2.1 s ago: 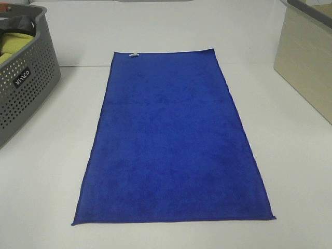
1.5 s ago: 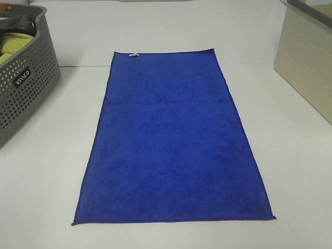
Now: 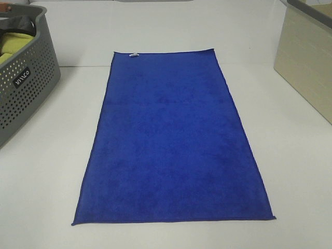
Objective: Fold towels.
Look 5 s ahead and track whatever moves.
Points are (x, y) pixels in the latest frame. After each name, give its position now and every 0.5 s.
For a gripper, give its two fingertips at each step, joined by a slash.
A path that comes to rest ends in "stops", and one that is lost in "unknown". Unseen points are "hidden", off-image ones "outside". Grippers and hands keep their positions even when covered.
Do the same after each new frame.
blue towel: (171, 141) (171, 141) (171, 141) (171, 141) (171, 141) (171, 141) (170, 141) (170, 141) (169, 141) (169, 148) (169, 158)
left gripper: outside outside outside outside outside (59, 159)/(34, 173) (69, 164)/(45, 178) (88, 174)/(67, 186) (107, 183)/(90, 195) (100, 203)/(88, 213) (83, 227)/(77, 234)
right gripper: outside outside outside outside outside (284, 146)/(326, 161) (272, 154)/(312, 168) (250, 168)/(284, 182) (228, 183)/(257, 196) (235, 205)/(255, 216) (254, 230)/(263, 238)

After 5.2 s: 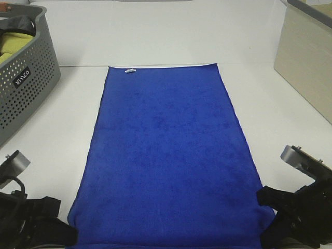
blue towel: (170, 162) (169, 134) (166, 113) (164, 98) (166, 96) (166, 98) (166, 99) (166, 99) (167, 99) (167, 99) (169, 107)
left gripper: (77, 237)/(73, 243) (92, 156)/(89, 161) (103, 91)/(100, 95) (108, 58)/(105, 61) (114, 58)/(111, 62) (122, 60)/(106, 66) (119, 76)/(95, 84) (108, 99)/(85, 109) (110, 109)/(89, 117) (118, 112)/(102, 116) (117, 121)/(108, 123)
right gripper: (261, 240)/(266, 247) (244, 158)/(248, 162) (226, 95)/(230, 97) (214, 65)/(218, 67) (211, 65)/(215, 67) (204, 65)/(224, 71) (209, 74)/(235, 82) (220, 88)/(245, 98) (221, 97)/(242, 105) (216, 104)/(234, 108) (224, 118)/(234, 119)

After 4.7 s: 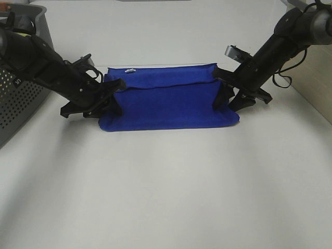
blue towel: (168, 99) (170, 111) (168, 124) (166, 124) (165, 115) (163, 107) (163, 105) (163, 106) (163, 106) (148, 105) (134, 96)
left gripper: (120, 113)/(106, 115) (115, 125)/(108, 127) (106, 137)/(101, 139) (106, 131)/(97, 133) (112, 112)/(97, 116) (119, 93)/(97, 99) (114, 92)/(86, 99) (114, 105)/(89, 112) (110, 105)/(103, 107) (97, 95)/(92, 96) (100, 60)/(92, 61)
right gripper: (215, 107)/(231, 108) (228, 124)/(235, 124) (237, 136)/(241, 136) (233, 130)/(242, 132) (223, 113)/(238, 119) (212, 95)/(235, 105) (213, 84)/(241, 94) stops

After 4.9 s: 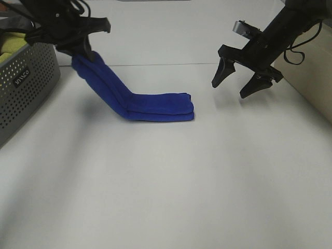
blue towel: (132, 95) (147, 100) (161, 104) (162, 105) stops
left gripper: (93, 59)/(87, 59) (140, 68)/(127, 73) (176, 71)/(156, 81) (139, 40)/(121, 45) (103, 9)/(86, 9) (107, 9)/(87, 13) (112, 10)/(89, 17) (103, 8)/(78, 16) (44, 0)/(31, 2) outside outside
right gripper: (214, 86)/(242, 96) (212, 84)/(239, 96) (205, 82)/(232, 95) (172, 72)/(195, 90) (138, 63)/(158, 85) (153, 67)/(174, 87) (168, 72)/(189, 89) (186, 61)/(211, 77) (234, 31)/(267, 42) (304, 85)/(331, 102) outside

